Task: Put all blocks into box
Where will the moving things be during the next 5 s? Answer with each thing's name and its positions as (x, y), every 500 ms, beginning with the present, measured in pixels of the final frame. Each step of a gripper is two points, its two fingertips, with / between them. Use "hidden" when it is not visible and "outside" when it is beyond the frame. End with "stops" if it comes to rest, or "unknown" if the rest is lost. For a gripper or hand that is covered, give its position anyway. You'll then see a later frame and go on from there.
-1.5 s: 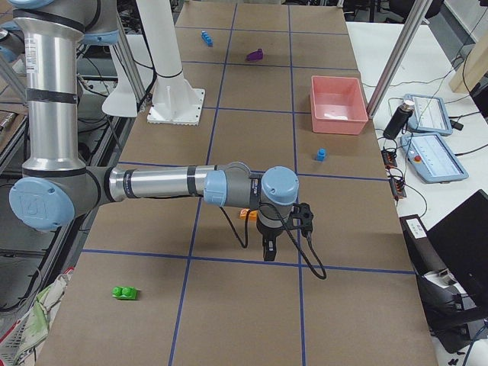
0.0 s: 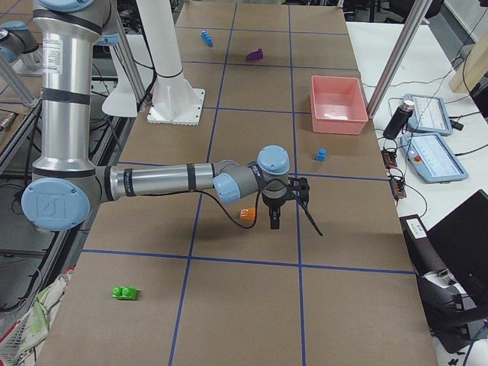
orange block: (249, 214) (249, 214) (249, 214) (249, 214) (260, 195) (279, 168) (311, 130) (336, 101) (333, 111) (334, 116) (337, 117)
robot's left gripper: outside outside outside outside outside outside outside outside outside outside outside/(285, 4)
robot's right gripper: (274, 202)/(274, 225) (260, 199)/(260, 219) (254, 200)/(253, 219) (251, 206)/(250, 218) (254, 199)/(254, 206) (283, 163)/(283, 170) (317, 116)/(317, 122) (340, 95)/(340, 100) (338, 98)/(338, 103) (338, 92)/(338, 104) (338, 82)/(338, 94)

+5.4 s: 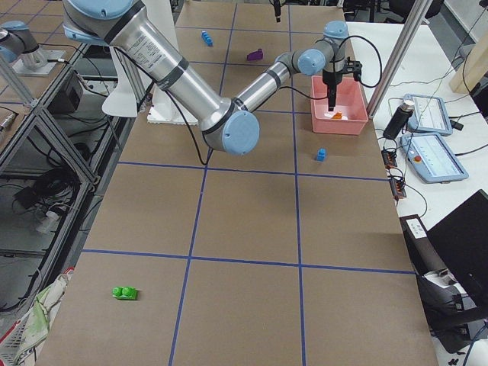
purple block: (255, 55) (255, 55) (255, 55) (255, 55) (255, 55) (255, 55) (264, 56) (293, 57) (322, 58) hidden hidden
robot's left gripper: (276, 16)/(278, 22) (264, 35)/(267, 42) (258, 45)/(260, 53) (256, 48)/(259, 56) (255, 53)/(257, 59) (255, 54)/(256, 59) (257, 55)/(258, 58) (285, 49)/(286, 51) (322, 53)/(323, 56) (337, 69)/(339, 72) (329, 79)/(332, 89)
robot's right gripper: (330, 97)/(331, 111) (317, 125)/(320, 141) (315, 129)/(318, 145) (315, 130)/(318, 146) (315, 130)/(317, 146) (315, 129)/(317, 145) (314, 131)/(317, 147) (315, 134)/(317, 149) (314, 134)/(317, 149) (315, 134)/(318, 150) (319, 137)/(321, 153)

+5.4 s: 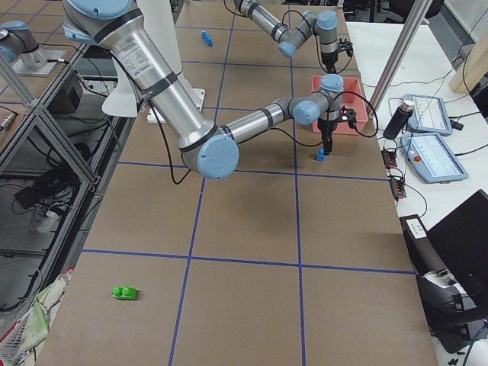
small blue block: (320, 155) (320, 155) (324, 148) (335, 129) (341, 113) (332, 109) (323, 104) (318, 101) stops
robot's left gripper: (330, 77)/(332, 87) (329, 77)/(332, 86) (328, 77)/(331, 87) (325, 72)/(326, 81) (323, 51)/(320, 60) (320, 39)/(317, 46) (319, 38)/(315, 45) (309, 35)/(306, 42) (286, 27)/(282, 34) (258, 25)/(252, 31) (237, 29)/(228, 34)
robot's right gripper: (324, 140)/(326, 155) (322, 144)/(323, 158) (320, 150)/(320, 159) (330, 142)/(330, 148) (345, 108)/(343, 113) (337, 88)/(336, 92) (331, 84)/(328, 92) (333, 80)/(330, 91) (326, 88)/(325, 100) (309, 118)/(310, 133) (299, 129)/(301, 144)

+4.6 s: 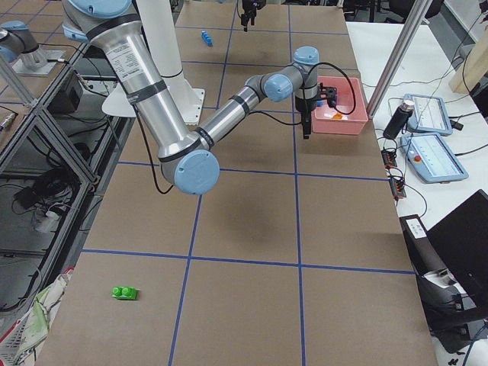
long blue block: (207, 38) (207, 38) (207, 38) (207, 38) (207, 38) (210, 40) (215, 42) (225, 45) (262, 49) (312, 60) (327, 80)
robot's left gripper: (251, 26)/(245, 31) (232, 31)/(223, 36) (218, 32)/(207, 35) (213, 35)/(201, 39) (210, 39)/(202, 42) (208, 40)/(204, 42) (211, 42)/(208, 44) (240, 48)/(238, 49) (276, 50)/(276, 53) (316, 61)/(317, 64) (335, 75)/(338, 78)
robot's right gripper: (304, 124)/(306, 139) (299, 129)/(301, 144) (299, 128)/(301, 144) (299, 129)/(301, 144) (299, 129)/(301, 145) (299, 129)/(301, 144) (299, 130)/(301, 146) stops

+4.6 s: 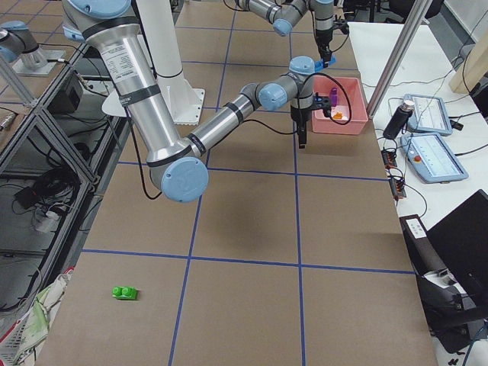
long blue block: (324, 63) (328, 86) (331, 108) stops
robot's left gripper: (323, 64)/(325, 67) (336, 77)/(339, 80) (330, 80)/(337, 88) (323, 63)/(326, 73) (322, 32)/(318, 42) (319, 10)/(313, 19) (310, 12)/(303, 19) stops
robot's right gripper: (300, 133)/(302, 148) (301, 133)/(303, 148) (301, 133)/(303, 148) (293, 144)/(295, 160) (267, 166)/(269, 183) (229, 199)/(230, 220) (177, 241)/(175, 267) (137, 278)/(130, 305) (129, 275)/(123, 302) (137, 276)/(131, 303) (136, 279)/(131, 307)

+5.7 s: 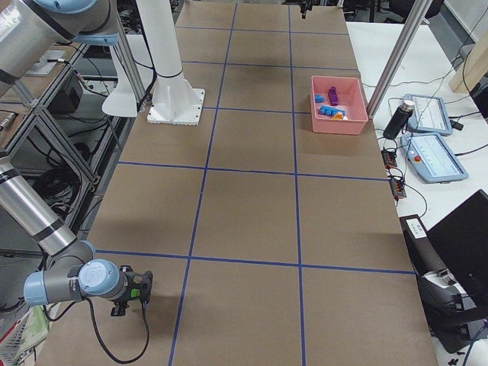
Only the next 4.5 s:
green block: (127, 293) (127, 296) (128, 299) (152, 284) (201, 242) (255, 186) (309, 131) (331, 105) (340, 94) (333, 111)
robot's right gripper: (131, 283)/(127, 305) (130, 288)/(128, 300) (130, 292)/(129, 303) (149, 281)/(149, 291) (217, 238)/(218, 248) (281, 192)/(282, 200) (321, 130)/(321, 137) (336, 87)/(335, 93) (345, 89)/(344, 94) (341, 93)/(339, 102)

